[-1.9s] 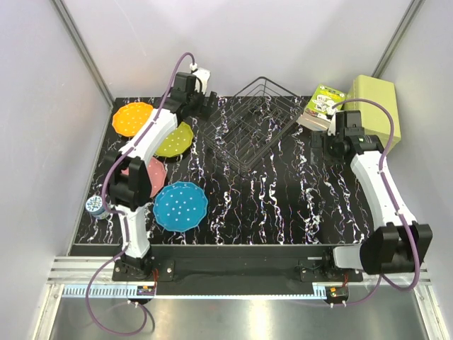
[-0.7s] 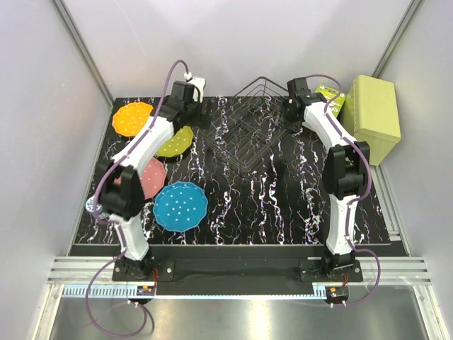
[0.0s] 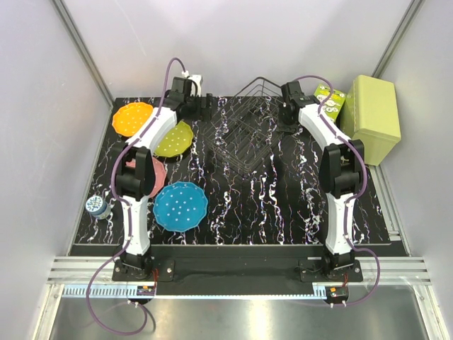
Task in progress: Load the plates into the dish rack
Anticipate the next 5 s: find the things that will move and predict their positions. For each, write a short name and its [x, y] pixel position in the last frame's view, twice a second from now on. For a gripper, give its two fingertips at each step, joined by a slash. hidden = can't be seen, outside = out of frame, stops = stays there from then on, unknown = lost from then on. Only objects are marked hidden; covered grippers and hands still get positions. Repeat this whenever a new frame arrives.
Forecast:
black wire dish rack: [252, 126] [252, 128] [255, 127] [262, 126] stops
blue dotted plate: [180, 206] [180, 206] [180, 206] [180, 206] [180, 206] [180, 206] [180, 206] [180, 206] [191, 206] [210, 206] [226, 206]
robot's left gripper: [190, 116]/[210, 118] [191, 127]/[211, 128] [192, 119]/[212, 121] [193, 125]/[214, 127] [193, 127]/[213, 129] [161, 138]/[183, 141] [144, 195]/[155, 203] [142, 208]/[142, 208] [152, 210]/[153, 211] [188, 205]/[188, 205] [187, 196]/[197, 203]
robot's right gripper: [280, 134]/[284, 134] [282, 135]/[285, 135] [285, 128]/[287, 128] [295, 113]/[295, 113] [291, 115]/[300, 114] [292, 111]/[310, 110] [249, 171]/[261, 173] [239, 172]/[250, 172] [244, 188]/[256, 191] [247, 198]/[259, 202] [246, 197]/[258, 204]

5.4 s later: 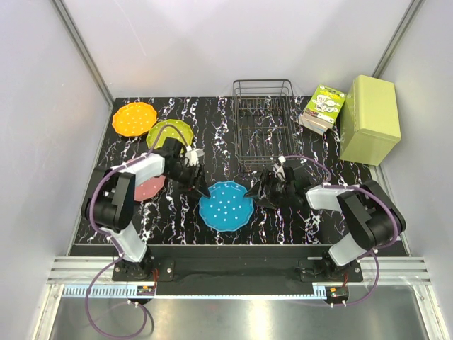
blue dotted plate: [226, 206] [231, 211] [230, 215] [230, 212] [240, 210] [242, 195] [257, 142] [278, 88] [288, 80] hidden [294, 89]
robot's left gripper: [201, 197]/[210, 196] [208, 208]/[217, 205] [210, 209]/[217, 207] [201, 211]/[213, 207] [206, 209]/[215, 205] [187, 178]/[196, 175] [179, 154]/[189, 152] [177, 157]/[187, 155] [177, 154]/[187, 152] [178, 158]/[188, 155] [180, 157]/[189, 155]
robot's right gripper: [245, 196]/[256, 204] [245, 199]/[253, 205] [247, 208]/[254, 211] [252, 211]/[252, 211] [264, 210]/[264, 210] [269, 195]/[269, 195] [271, 125]/[271, 125] [308, 85]/[308, 85] [308, 77]/[308, 77] [309, 77]/[309, 77] [306, 84]/[306, 84]

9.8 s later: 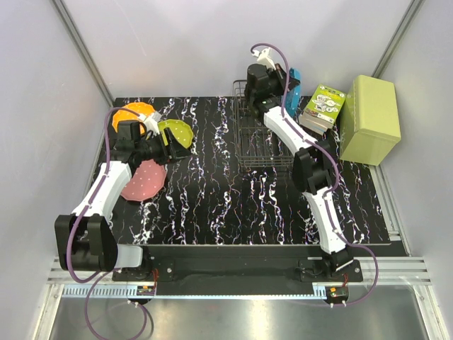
blue dotted plate: [292, 93] [287, 99] [285, 102] stops
pink dotted plate: [141, 178] [141, 178] [141, 178] [141, 178] [141, 178] [141, 178] [141, 178] [147, 180] [184, 195] [194, 199] [195, 199]
robot's left gripper: [182, 157]/[191, 153] [182, 157]/[191, 153] [182, 159]/[192, 155] [170, 147]/[184, 145] [167, 149]/[182, 147] [152, 151]/[169, 150] [155, 178]/[155, 178] [168, 185]/[168, 185] [207, 209]/[207, 209] [208, 182]/[218, 188] [171, 193]/[183, 184]
robot's right gripper: [299, 81]/[299, 81] [293, 85]/[293, 85] [289, 89]/[297, 85] [282, 97]/[290, 90] [280, 91]/[289, 86] [222, 95]/[233, 85] [249, 153]/[271, 145] [251, 181]/[271, 178] [263, 182]/[284, 184] [262, 183]/[280, 188] [235, 189]/[249, 195]

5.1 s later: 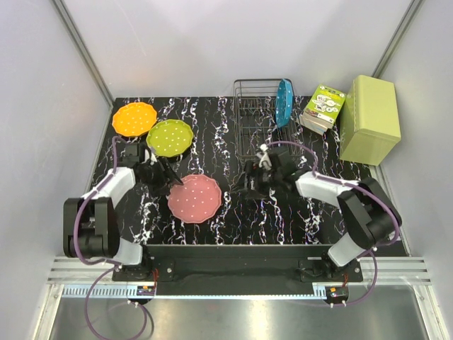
pink dotted plate: [195, 199] [195, 199] [215, 200] [222, 201] [229, 202] [232, 208] [234, 212] [237, 191] [236, 104] hidden hidden
robot's left gripper: [170, 192]/[182, 183] [166, 191]/[176, 182] [189, 202]/[197, 197] [199, 204]/[200, 203] [207, 210]/[208, 209] [212, 224]/[213, 223] [210, 225]/[216, 222] [202, 201]/[210, 199] [137, 129]/[163, 125] [119, 143]/[146, 134] [123, 146]/[149, 138]
robot's right gripper: [233, 190]/[246, 196] [225, 195]/[241, 199] [224, 199]/[239, 203] [231, 200]/[244, 204] [239, 197]/[250, 200] [234, 203]/[242, 205] [238, 215]/[245, 216] [246, 198]/[249, 198] [247, 111]/[252, 109] [268, 87]/[273, 86] [281, 83]/[285, 83]

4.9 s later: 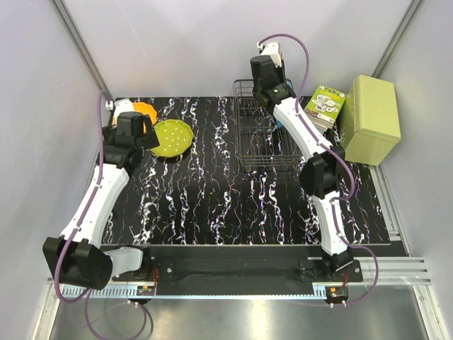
green dotted plate: [170, 138] [170, 138] [170, 138] [170, 138] [170, 138] [170, 138] [171, 140] [176, 160] [191, 199] [194, 206] [195, 206]
robot's left gripper: [122, 146]/[148, 138] [125, 148]/[151, 140] [128, 150]/[154, 142] [132, 151]/[157, 144] [133, 146]/[159, 142] [166, 133]/[166, 133] [172, 155]/[172, 155] [182, 174]/[182, 174] [211, 218]/[212, 219] [161, 186]/[177, 182] [168, 203]/[177, 197]
robot's right gripper: [281, 81]/[285, 80] [279, 91]/[283, 90] [276, 98]/[280, 97] [274, 102]/[281, 101] [272, 96]/[285, 94] [246, 107]/[269, 99] [249, 128]/[270, 120] [251, 143]/[271, 135] [254, 169]/[274, 164] [245, 190]/[259, 191] [240, 195]/[252, 201]

